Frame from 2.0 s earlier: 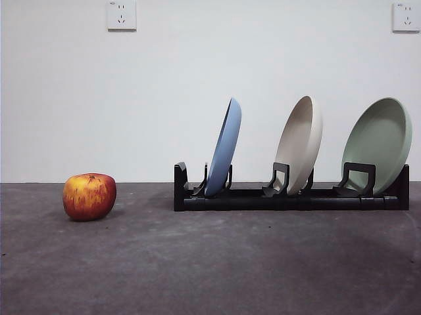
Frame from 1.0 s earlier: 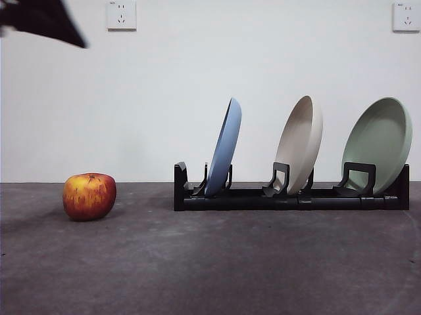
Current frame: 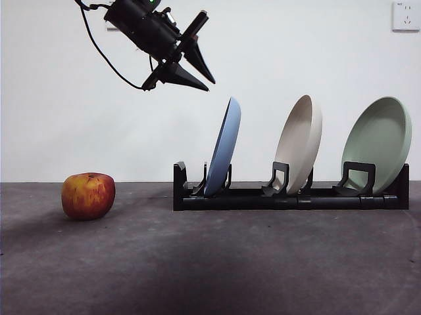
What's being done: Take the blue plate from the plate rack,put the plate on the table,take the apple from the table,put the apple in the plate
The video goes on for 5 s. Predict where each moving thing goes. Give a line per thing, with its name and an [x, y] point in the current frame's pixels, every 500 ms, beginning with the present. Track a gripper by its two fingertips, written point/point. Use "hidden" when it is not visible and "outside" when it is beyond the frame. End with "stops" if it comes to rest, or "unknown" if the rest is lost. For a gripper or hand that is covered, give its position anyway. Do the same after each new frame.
blue plate: [223, 147] [223, 147] [221, 144] [218, 119] [223, 61] [240, 21] [192, 7] [165, 39] [184, 163] [189, 222] [172, 248]
left gripper: [209, 91]/[215, 83] [220, 101]/[243, 83] [230, 105]/[240, 105] [222, 75]/[231, 78] [217, 16]/[230, 20] outside outside outside [223, 157]/[225, 169] [219, 229]/[219, 243] [186, 267]/[185, 283]

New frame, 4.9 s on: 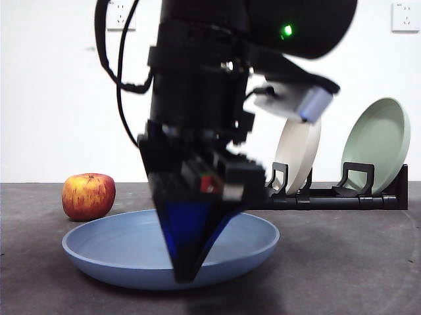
red-yellow apple: [89, 197] [89, 197] [89, 197] [89, 197] [89, 197] [91, 197] [109, 159] [158, 103] [191, 150] [195, 207] [189, 217]
right gripper: outside [293, 1]/[321, 23] [168, 30]/[216, 75] [86, 117]/[142, 136] [42, 186]/[103, 187] [53, 211]/[111, 208] [78, 174]/[129, 174] [122, 119]/[180, 120] [148, 164]/[215, 163] [149, 221]/[220, 219] [131, 212]/[215, 208]

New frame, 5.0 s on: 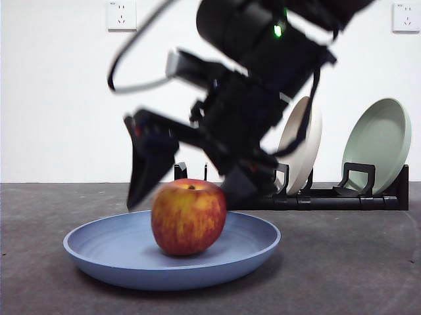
right gripper: [129, 210]/[214, 206] outside outside [381, 21]/[391, 25] [381, 22]/[392, 25] [381, 21]/[392, 25] [382, 22]/[392, 26] [386, 22]/[395, 25] outside outside outside

